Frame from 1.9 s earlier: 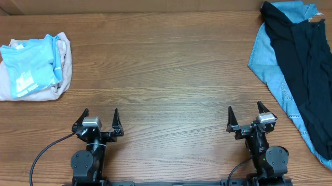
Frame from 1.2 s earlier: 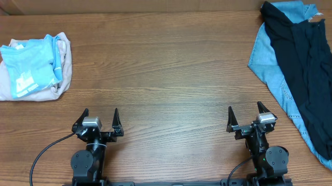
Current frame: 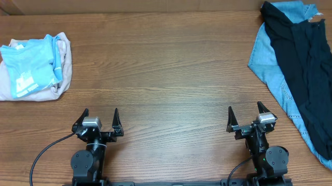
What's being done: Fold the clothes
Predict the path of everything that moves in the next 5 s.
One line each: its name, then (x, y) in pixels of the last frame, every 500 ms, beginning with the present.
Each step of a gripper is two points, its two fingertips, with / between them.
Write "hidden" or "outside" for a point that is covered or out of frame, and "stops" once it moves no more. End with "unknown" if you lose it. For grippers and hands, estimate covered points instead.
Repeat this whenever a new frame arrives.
robot's left gripper: (89, 109)/(116, 109) (89, 109)/(116, 109) (88, 108)/(115, 108) (87, 110)/(115, 108) (80, 105)/(110, 103) (80, 93)/(110, 91) (85, 92)/(115, 90) stops
robot's right gripper: (230, 107)/(258, 102) (230, 107)/(258, 102) (230, 107)/(258, 102) (232, 106)/(260, 103) (243, 98)/(272, 98) (236, 77)/(265, 77) (277, 66)/(305, 77) (302, 88)/(322, 104) (310, 103)/(320, 113) (312, 107)/(317, 112) (313, 109)/(313, 109)

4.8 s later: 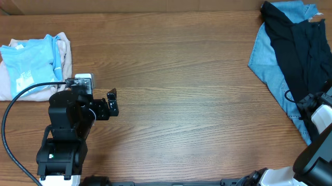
black t-shirt: (313, 63) (310, 64) (297, 64) (251, 69) (220, 77) (220, 79) (220, 79) (198, 73) (152, 61) (142, 62) (133, 63)
robot's left gripper: (85, 92)/(115, 90) (85, 91)/(115, 90) (85, 91)/(114, 90) (85, 91)/(114, 90) (88, 89)/(117, 88) (127, 83)/(150, 87) (141, 87)/(158, 90) (149, 83)/(149, 83) (79, 32)/(104, 26) (105, 92)/(129, 85) (111, 107)/(129, 98)
robot's right gripper: (311, 107)/(316, 112) (312, 103)/(312, 103) (249, 58)/(249, 58) (172, 76)/(172, 76) (194, 48)/(216, 45) (243, 54)/(270, 58) stops

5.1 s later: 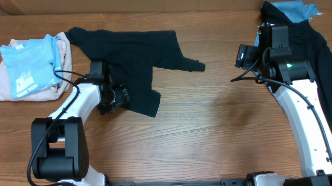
black t-shirt: (131, 63) (131, 63) (123, 66) (125, 67) (127, 69) (127, 69) (127, 69) (128, 69) (140, 70) (166, 83) (147, 51)
robot's left gripper: (112, 107)/(129, 98) (124, 99)/(125, 99) (101, 102)/(101, 102) (89, 100)/(89, 100) (88, 101)/(88, 101) (88, 101)/(88, 101) (88, 102)/(88, 101) (87, 99)/(87, 99) (61, 71)/(61, 71) (49, 68)/(49, 68) (70, 7)/(70, 7)
robot's right gripper: (242, 55)/(269, 59) (242, 55)/(269, 60) (226, 59)/(251, 61) (198, 71)/(218, 72) (194, 83)/(213, 83) (189, 83)/(204, 82) (193, 81)/(196, 81) (201, 80)/(202, 80) (250, 35)/(250, 35) (271, 35)/(271, 35) (233, 15)/(233, 15)

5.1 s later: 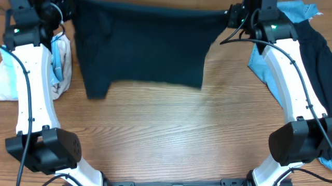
black t-shirt: (143, 44) (153, 22) (169, 65) (169, 64) (169, 63) (169, 62) (168, 62) (168, 64) (166, 71) (165, 76) (166, 72)
robot's left gripper: outside (94, 35)/(94, 35) (118, 93)/(118, 93) (115, 102)/(115, 102) (112, 79)/(124, 74) (110, 99)/(126, 93) (122, 95)/(123, 95) (123, 104)/(123, 104) (112, 109)/(112, 109) (112, 104)/(112, 104) (110, 80)/(110, 80)
robot's right gripper: (236, 10)/(236, 10) (253, 32)/(253, 32) (244, 86)/(245, 87) (243, 95)/(243, 95) (242, 92)/(242, 92) (242, 91)/(242, 91) (242, 91)/(242, 91) (242, 92)/(243, 92) (244, 99)/(244, 99) (245, 95)/(245, 95) (238, 77)/(238, 77)

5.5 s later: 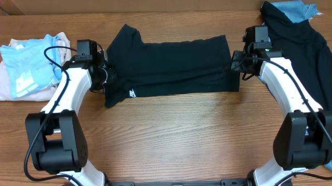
robot's left gripper: (115, 79)/(115, 79) (112, 75)/(117, 72) (110, 86)/(121, 81) (110, 86)/(123, 81) (112, 84)/(123, 80) (124, 74)/(124, 74) (121, 60)/(124, 59) (120, 85)/(129, 80) (110, 105)/(121, 100) (95, 102)/(107, 97) (112, 104)/(120, 100)
robot's right gripper: (239, 65)/(239, 65) (236, 65)/(241, 66) (232, 74)/(243, 75) (231, 81)/(242, 83) (231, 82)/(242, 84) (231, 82)/(242, 84) (231, 82)/(242, 84) (231, 81)/(243, 83) (230, 83)/(242, 85) stops

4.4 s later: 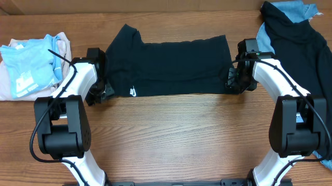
black t-shirt: (166, 67) (166, 67) (166, 67) (166, 67) (164, 67) (163, 68) (163, 68) (165, 70) (167, 72) stops
robot's left gripper: (95, 104)/(107, 99) (110, 101)/(120, 97) (111, 102)/(119, 98) (106, 97)/(113, 94) (99, 97)/(101, 96) (96, 101)/(99, 100) (97, 102)/(98, 102) (96, 113)/(96, 113) (94, 115)/(95, 115) (90, 96)/(106, 90) (98, 95)/(107, 91)
robot's right gripper: (229, 85)/(242, 87) (229, 85)/(242, 87) (229, 86)/(242, 88) (229, 86)/(242, 88) (229, 86)/(242, 88) (228, 86)/(240, 88) (229, 91)/(232, 91) (233, 102)/(233, 102) (234, 105)/(235, 105) stops

